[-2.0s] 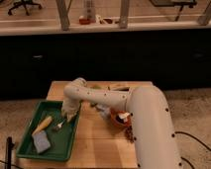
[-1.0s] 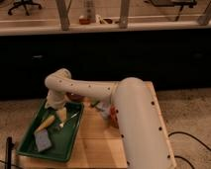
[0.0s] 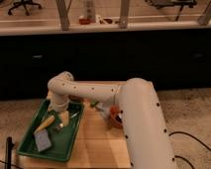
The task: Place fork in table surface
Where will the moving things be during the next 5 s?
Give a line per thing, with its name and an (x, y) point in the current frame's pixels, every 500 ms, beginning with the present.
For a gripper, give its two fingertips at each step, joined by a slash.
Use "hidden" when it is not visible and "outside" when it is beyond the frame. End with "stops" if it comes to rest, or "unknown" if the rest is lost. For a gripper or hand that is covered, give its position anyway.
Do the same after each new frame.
metal fork: (66, 121) (65, 120) (64, 119) (63, 118) (62, 117) (60, 116) (59, 115) (64, 116) (68, 117) (73, 119) (77, 120)
robot's right gripper: (64, 127)/(49, 113) (65, 127)/(56, 118) (64, 124)/(63, 122) (63, 122)/(62, 122) (58, 120)/(57, 119) (55, 119)/(54, 118) (57, 117)/(56, 117) (60, 115)/(59, 115) (65, 117)/(64, 116) (72, 117)/(71, 116) (79, 117)/(78, 116)

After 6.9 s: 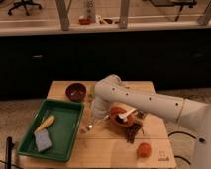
metal fork: (94, 125) (94, 128) (93, 131) (94, 133) (96, 135) (97, 137) (99, 138) (99, 140) stops
robot's right gripper: (93, 126)/(92, 125) (92, 130)/(92, 129) (93, 132)/(92, 131) (94, 134)/(93, 133) (95, 136)/(94, 135) (97, 138)/(96, 137) (102, 144)/(94, 134) (107, 149)/(92, 130) (107, 149)/(93, 130) (108, 148)/(94, 129) (108, 147)/(94, 127)

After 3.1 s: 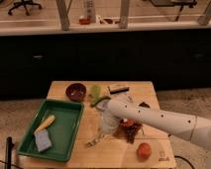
robot's right gripper: (103, 146)/(94, 133) (107, 149)/(92, 130) (108, 149)/(93, 130) (108, 148)/(94, 128) (108, 146)/(93, 127) (108, 145)/(94, 126) stops

